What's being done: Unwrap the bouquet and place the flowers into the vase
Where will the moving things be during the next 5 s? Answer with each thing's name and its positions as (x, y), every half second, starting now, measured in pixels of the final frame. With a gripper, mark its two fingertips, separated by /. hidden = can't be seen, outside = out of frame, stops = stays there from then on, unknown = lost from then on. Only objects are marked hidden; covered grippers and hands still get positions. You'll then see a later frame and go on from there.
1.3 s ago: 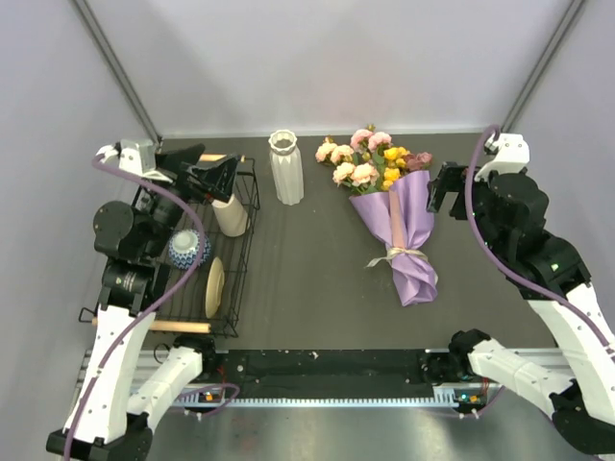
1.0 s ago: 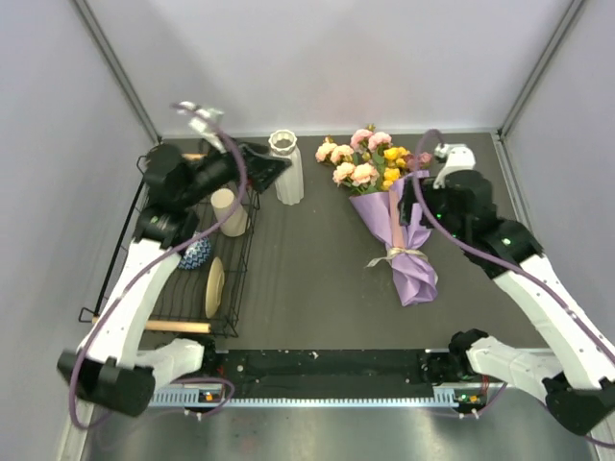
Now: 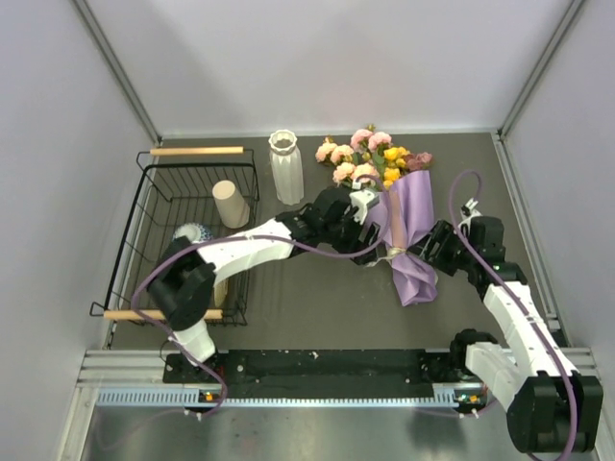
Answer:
robot's left gripper: (358, 245)/(377, 259) (373, 247)/(391, 263) (376, 253)/(392, 266) (376, 264)/(376, 264) (375, 266)/(375, 266) (374, 268)/(374, 268) stops
robot's right gripper: (409, 249)/(424, 258) (404, 261)/(418, 268) (403, 267)/(417, 274) (407, 257)/(424, 268) (435, 258)/(445, 276) (430, 267)/(434, 278) (429, 265)/(436, 283) (428, 251)/(440, 275) (409, 259)/(418, 276) (402, 234)/(414, 248) (423, 242)/(444, 260)

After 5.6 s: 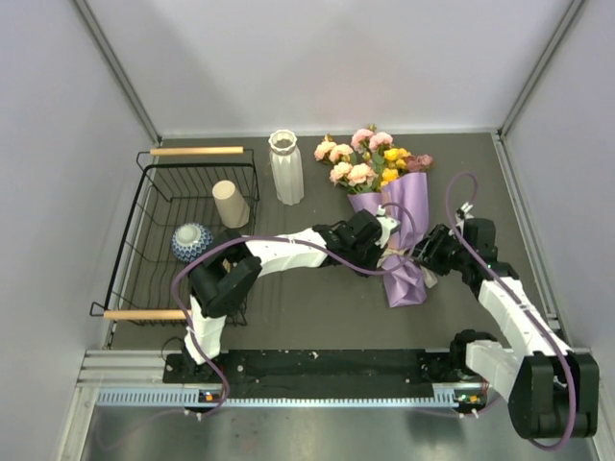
cream ribbon: (402, 257) (400, 258) (398, 256) (393, 253) (390, 247) (383, 246) (374, 251) (365, 256) (367, 256) stops
robot's left gripper: (375, 274)/(375, 274) (369, 274)/(369, 274) (390, 259)/(390, 259) (402, 247)/(402, 247) (391, 212)/(391, 212) (333, 166)/(333, 166) (255, 142)/(255, 142) (293, 211)/(293, 211) (310, 244)/(310, 244) (312, 249)/(312, 249) (308, 244)/(308, 244)
robot's right gripper: (406, 253)/(415, 259) (395, 259)/(412, 268) (396, 262)/(415, 269) (399, 262)/(418, 270) (400, 262)/(419, 271) (401, 263)/(420, 273) (401, 263)/(420, 273) (402, 248)/(423, 259) (379, 245)/(395, 246) (393, 240)/(395, 241) (414, 237)/(414, 237)

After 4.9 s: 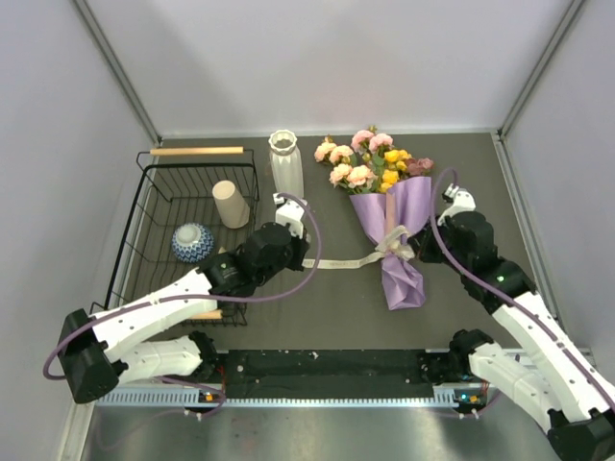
cream ribbon: (368, 254) (389, 252) (394, 262) (403, 259) (383, 268) (390, 268) stops
robot's left gripper: (308, 245)/(308, 245) (298, 234)/(298, 234) (299, 233)/(299, 233) (290, 229)/(295, 232) (294, 227)/(317, 241) (366, 262)/(374, 270) (376, 266)/(382, 272) (378, 261)/(382, 264) (384, 260)/(386, 261) (395, 266)/(395, 266) (389, 271)/(389, 271)
robot's right gripper: (409, 239)/(409, 239) (487, 193)/(488, 194) (524, 222)/(525, 223) (565, 210)/(570, 216) (444, 206)/(473, 220) (393, 260)/(415, 265) (420, 260)/(431, 264) (417, 240)/(436, 245) (394, 266)/(395, 266) (396, 267)/(398, 268) (398, 262)/(402, 263)

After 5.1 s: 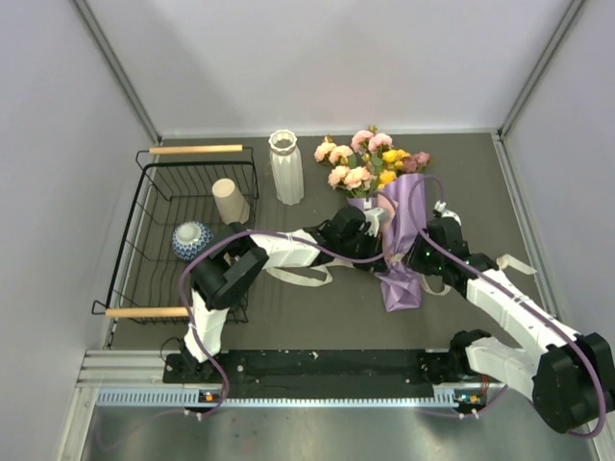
cream ribbon: (391, 268) (391, 268) (391, 268) (392, 269) (393, 270) (393, 270) (393, 270) (394, 270) (400, 267) (412, 262) (410, 264)
robot's right gripper: (404, 259)/(408, 261) (398, 250)/(404, 252) (393, 267)/(395, 268) (396, 261)/(402, 264) (394, 257)/(396, 259) (393, 258)/(394, 260) (396, 254)/(398, 260) (393, 258)/(393, 259) (404, 252)/(404, 252) (428, 236)/(428, 236) (425, 247)/(425, 247)

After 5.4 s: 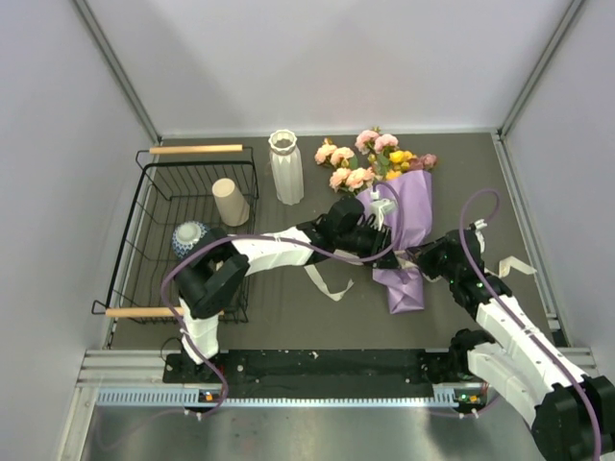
cream ribbon: (407, 266) (407, 266) (407, 258) (406, 256) (396, 259) (396, 260) stops
robot's left gripper: (398, 267)/(401, 268) (395, 277)/(396, 278) (389, 274)/(391, 274) (381, 264)/(390, 270) (399, 230)/(406, 233) (401, 244)/(404, 245) (393, 250)/(396, 251) (391, 251)/(394, 252) stops
robot's right gripper: (409, 249)/(409, 249) (405, 245)/(405, 245) (419, 226)/(419, 227) (416, 231)/(416, 231) (409, 244)/(409, 244) (408, 247)/(408, 247) (412, 242)/(412, 242) (422, 215)/(424, 217) (409, 249)/(417, 263) (401, 253)/(405, 261) (407, 247)/(412, 255)

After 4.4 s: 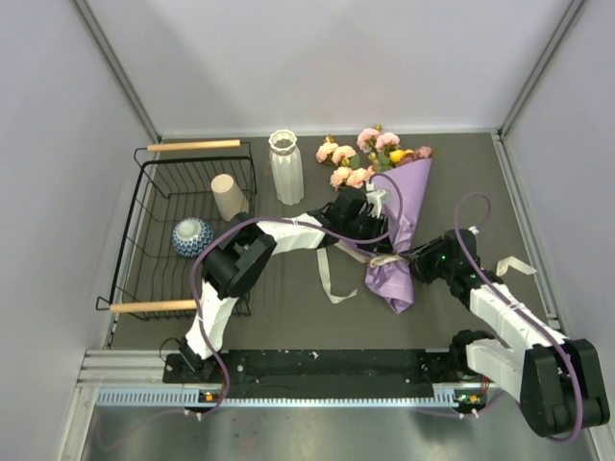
robot's left gripper: (389, 251)/(394, 253) (388, 251)/(394, 253) (388, 244)/(396, 247) (383, 238)/(388, 239) (381, 244)/(386, 245) (381, 246)/(386, 247) (381, 248)/(386, 248) (379, 251)/(384, 252) (376, 254)/(380, 254) stops
robot's right gripper: (401, 253)/(405, 262) (407, 250)/(410, 256) (401, 242)/(407, 247) (385, 252)/(389, 256) (391, 251)/(396, 257) (393, 257)/(398, 265) (396, 251)/(400, 260) (395, 249)/(395, 249) (396, 234)/(396, 234) (405, 234)/(405, 234) (419, 223)/(419, 223)

